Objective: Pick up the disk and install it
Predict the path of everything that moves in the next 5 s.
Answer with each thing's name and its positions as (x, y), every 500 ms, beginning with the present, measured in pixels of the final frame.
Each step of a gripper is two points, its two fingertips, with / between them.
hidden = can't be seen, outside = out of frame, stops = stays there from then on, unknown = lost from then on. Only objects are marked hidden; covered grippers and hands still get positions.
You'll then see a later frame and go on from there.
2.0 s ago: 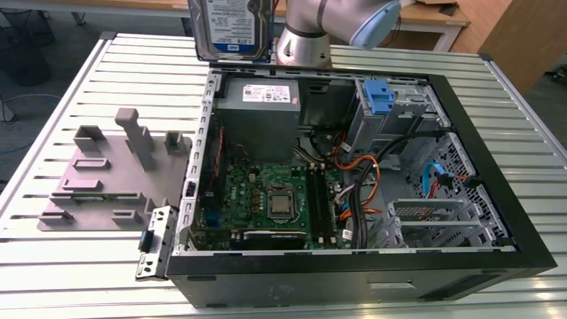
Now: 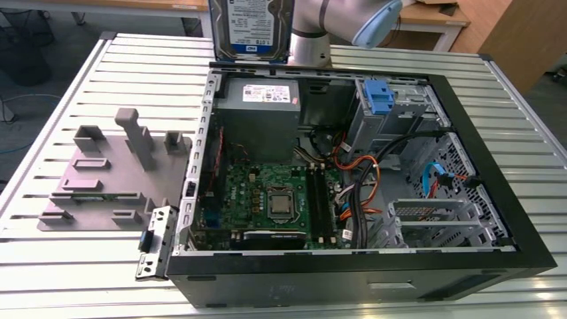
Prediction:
hard disk in blue caddy: (251, 12) (252, 12) (257, 12) (261, 13) (265, 13) (268, 13) (271, 13) (274, 14) (277, 14) (280, 14) (282, 14)

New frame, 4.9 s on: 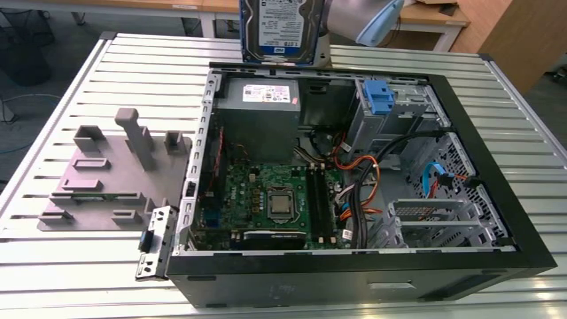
hard disk in blue caddy: (282, 14) (285, 14) (287, 14) (289, 15) (291, 15) (294, 15) (295, 15) (297, 15) (299, 15) stops

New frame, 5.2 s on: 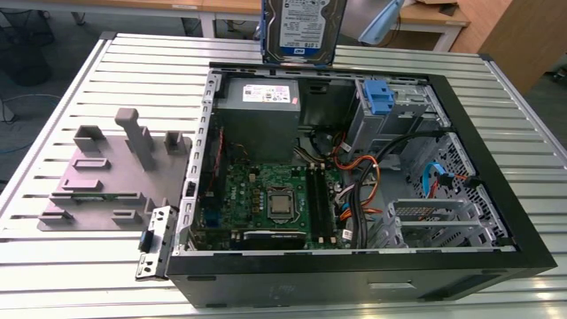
hard disk in blue caddy: (303, 16) (305, 16) (307, 17) (309, 18) (311, 20) (313, 22) (314, 26) (316, 34) (319, 42) (322, 51) (325, 58)
black robot gripper: outside outside outside outside outside outside outside outside (328, 11)/(327, 4) (331, 21)/(330, 13) (334, 30)/(333, 22)

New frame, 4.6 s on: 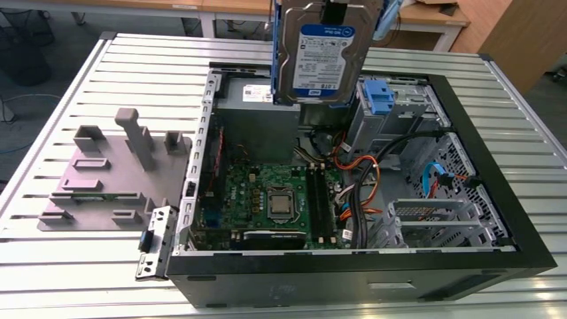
hard disk in blue caddy: (322, 52) (325, 60) (328, 67) (330, 73) (332, 79) (334, 83) stops
black robot gripper: (331, 23)/(330, 15) (334, 32)/(333, 23) (337, 40)/(336, 31) (339, 48)/(338, 39) (342, 56)/(340, 46) (344, 62)/(342, 52) stops

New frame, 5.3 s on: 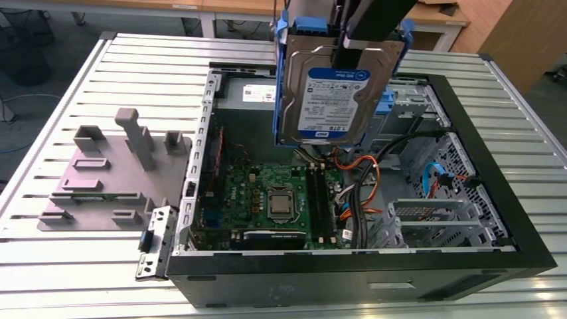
hard disk in blue caddy: (334, 89) (336, 94) (337, 99) (338, 104) (339, 110) (340, 116) (341, 123) (343, 130) (344, 132) (347, 133) (356, 133)
black robot gripper: (345, 67)/(343, 58) (346, 73)/(345, 63) (348, 80)/(346, 69) (349, 86)/(347, 75) (350, 92)/(348, 81) (352, 99)/(350, 87) (354, 108)/(352, 96) (356, 116)/(354, 104) (358, 119)/(356, 107) (362, 121)/(360, 108) (372, 122)/(370, 109)

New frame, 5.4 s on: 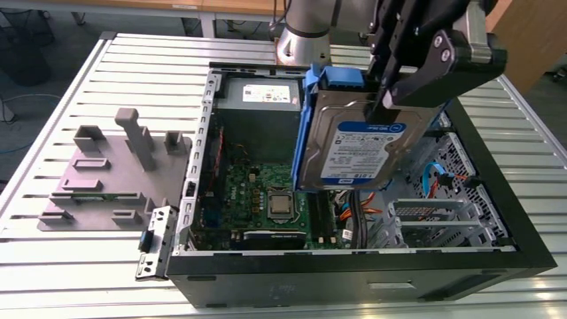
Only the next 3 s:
hard disk in blue caddy: (363, 134) (376, 134) (389, 134) (403, 135) (415, 135) (424, 136) (427, 138)
black robot gripper: (380, 122)/(377, 109) (395, 122)/(392, 110) (411, 123)/(407, 110) (426, 124)/(423, 111) (441, 125)/(437, 111) (452, 126)/(447, 113) (455, 128)/(451, 115)

